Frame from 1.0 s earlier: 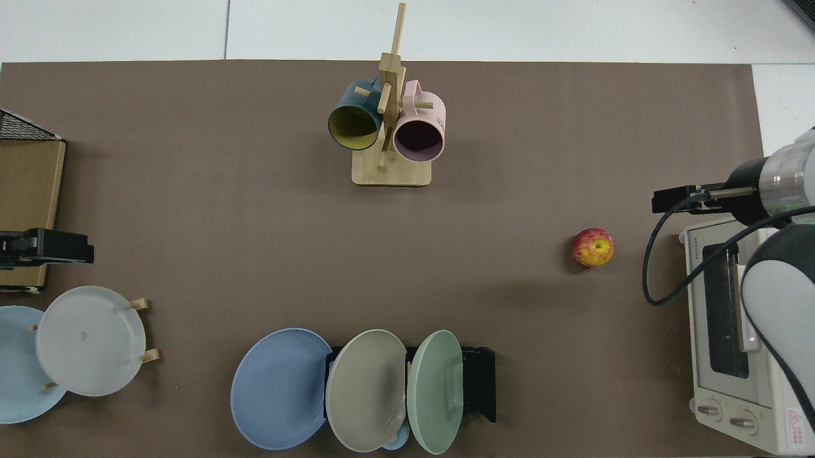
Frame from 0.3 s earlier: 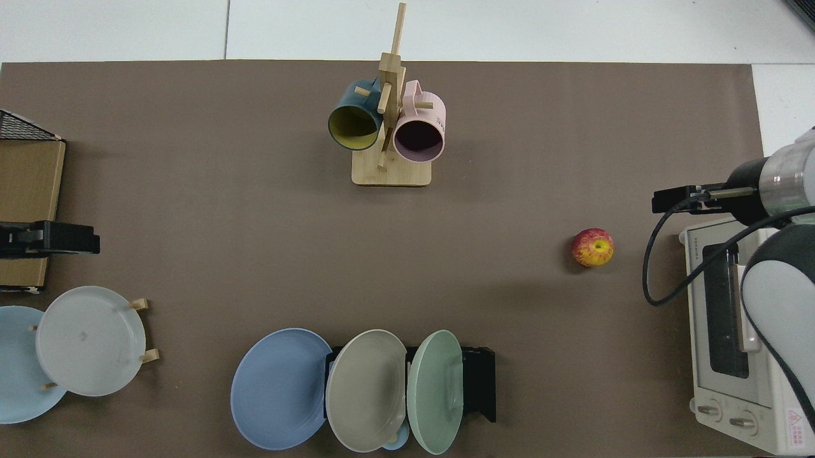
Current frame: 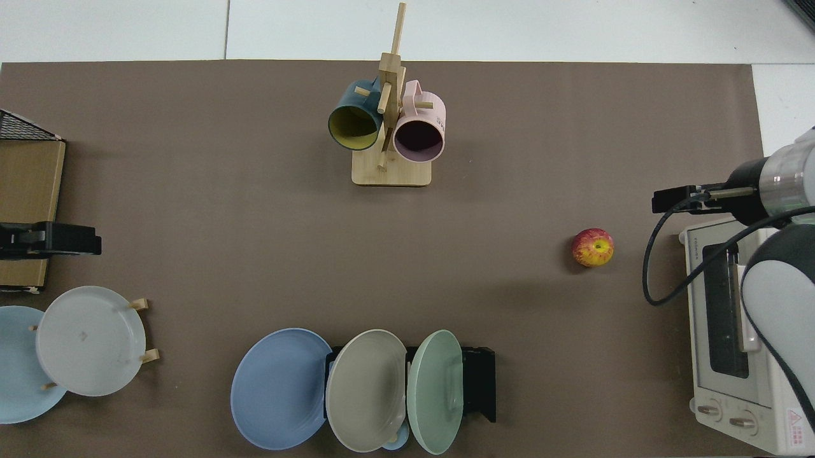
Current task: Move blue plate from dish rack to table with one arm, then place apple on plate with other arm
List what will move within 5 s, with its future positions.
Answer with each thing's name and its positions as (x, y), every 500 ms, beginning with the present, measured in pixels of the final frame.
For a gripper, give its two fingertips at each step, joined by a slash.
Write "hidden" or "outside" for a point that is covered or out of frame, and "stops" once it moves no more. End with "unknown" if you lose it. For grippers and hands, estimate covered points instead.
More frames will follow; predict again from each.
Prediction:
blue plate: (283, 388) (283, 388) (283, 388) (283, 388) (283, 388) (283, 388) (283, 386) (246, 346) (227, 299) (296, 244) (355, 254)
red-yellow apple: (592, 247) (592, 247) (592, 247) (592, 247) (592, 247) (592, 247) (592, 247) (594, 245) (602, 232) (611, 223) (602, 222)
robot's left gripper: (101, 250)/(26, 255) (174, 292)/(99, 297) (254, 348)/(190, 353) (255, 364)/(194, 369) (261, 374)/(209, 376) (244, 374)/(226, 375) (235, 374)/(231, 374) (176, 356)/(172, 357) (180, 276)/(175, 277) (277, 250)/(274, 251) (337, 268)/(334, 269)
robot's right gripper: (720, 205)/(657, 207) (720, 205)/(657, 207) (720, 205)/(657, 207) (720, 206)/(657, 207) (678, 219)/(619, 223) (632, 231)/(583, 235) (611, 248)/(567, 251) (605, 248)/(571, 250) (618, 232)/(582, 234) (619, 223)/(581, 226) (618, 223)/(580, 227)

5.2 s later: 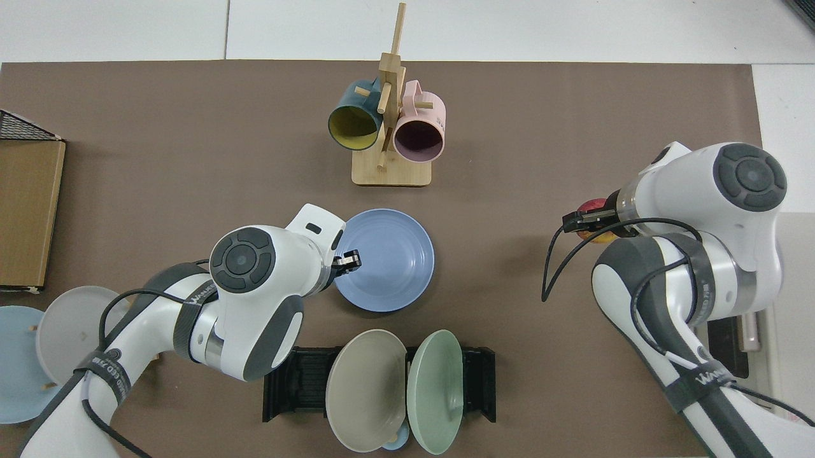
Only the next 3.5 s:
red-yellow apple: (597, 221) (587, 223) (514, 243) hidden hidden (383, 274) stops
robot's left gripper: (346, 268)/(329, 274) (307, 250)/(256, 264) (164, 256)/(97, 263) (110, 272)/(42, 273) (135, 257)/(65, 254) (135, 250)/(66, 248) stops
robot's right gripper: (609, 224)/(571, 228) (595, 227)/(558, 230) (505, 255)/(467, 255) (410, 275)/(375, 270) (403, 281)/(369, 274) (416, 259)/(370, 248) (550, 194)/(497, 198) (666, 182)/(608, 192)

